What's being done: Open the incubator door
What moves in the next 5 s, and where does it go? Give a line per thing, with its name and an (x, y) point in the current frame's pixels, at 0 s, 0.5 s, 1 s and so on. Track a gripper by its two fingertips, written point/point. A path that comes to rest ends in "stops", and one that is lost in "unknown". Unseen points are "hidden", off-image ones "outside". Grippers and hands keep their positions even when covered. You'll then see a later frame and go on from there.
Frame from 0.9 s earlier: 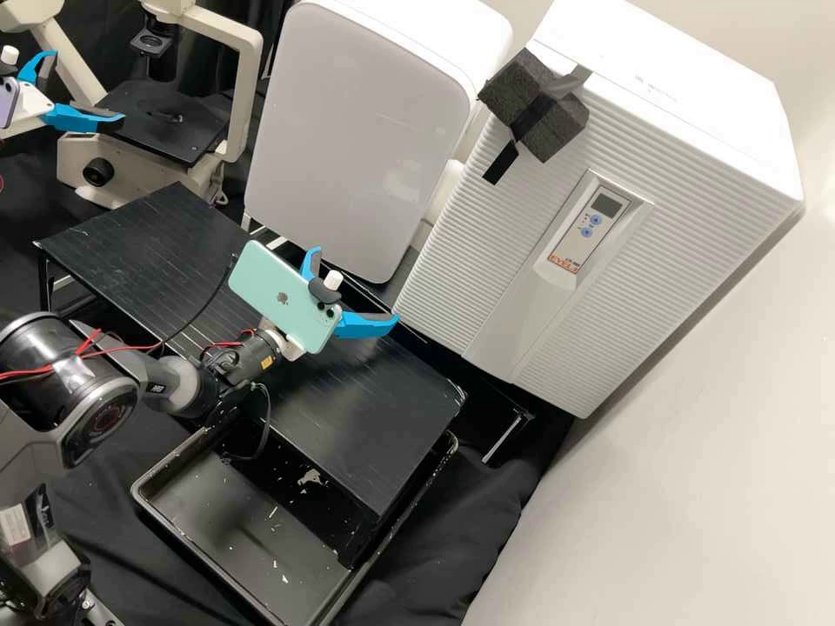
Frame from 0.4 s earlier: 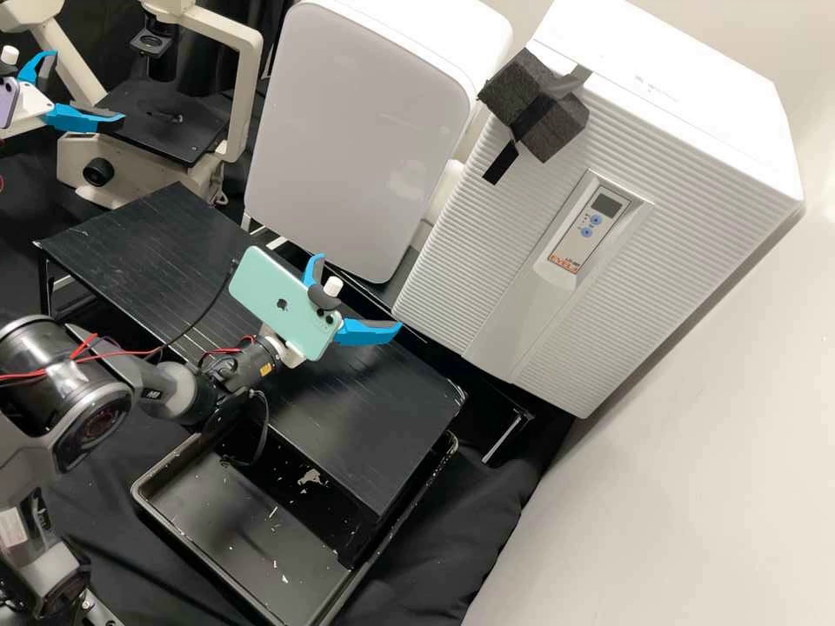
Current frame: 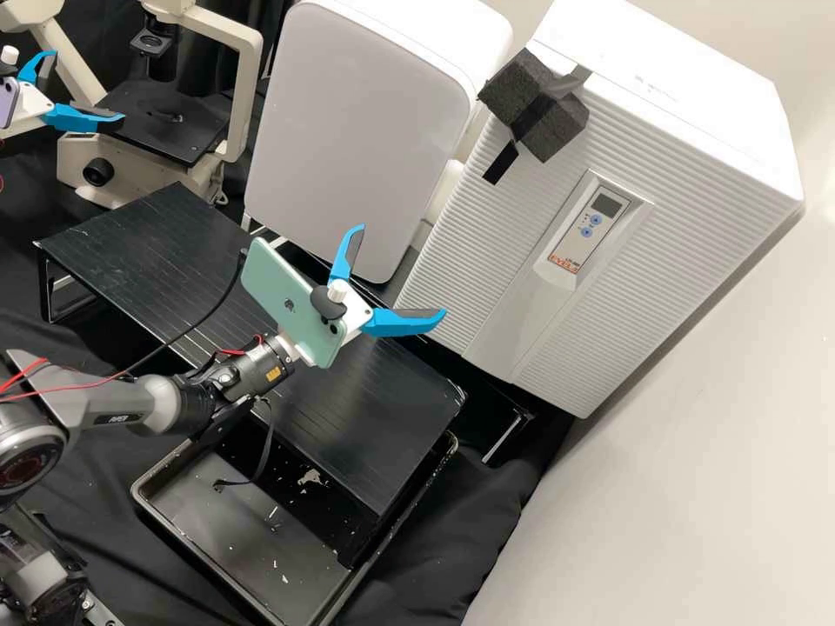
right gripper: (363, 226)/(446, 310) (406, 185)/(479, 282) (420, 146)/(482, 250) (433, 144)/(486, 241) (449, 161)/(497, 252) (455, 172)/(499, 261) (457, 175)/(500, 254) (457, 177)/(495, 240) (451, 188)/(481, 236) (451, 188)/(475, 223) (451, 188)/(468, 213)

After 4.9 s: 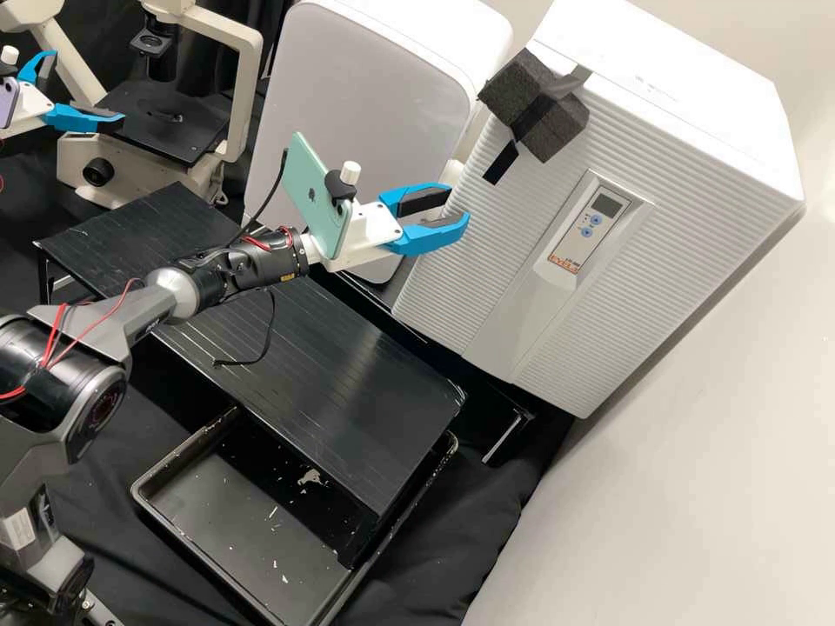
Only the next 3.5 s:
white ribbed incubator door: (578, 243) (578, 243) (578, 243) (578, 248) (578, 258) (582, 278) (604, 322) (629, 356)
right gripper: (451, 188)/(468, 214) (451, 188)/(467, 210) (451, 188)/(466, 210) (447, 196)/(462, 216) (443, 223)/(455, 243) (445, 272)/(452, 287) (449, 322)/(451, 330) (445, 323)/(446, 330)

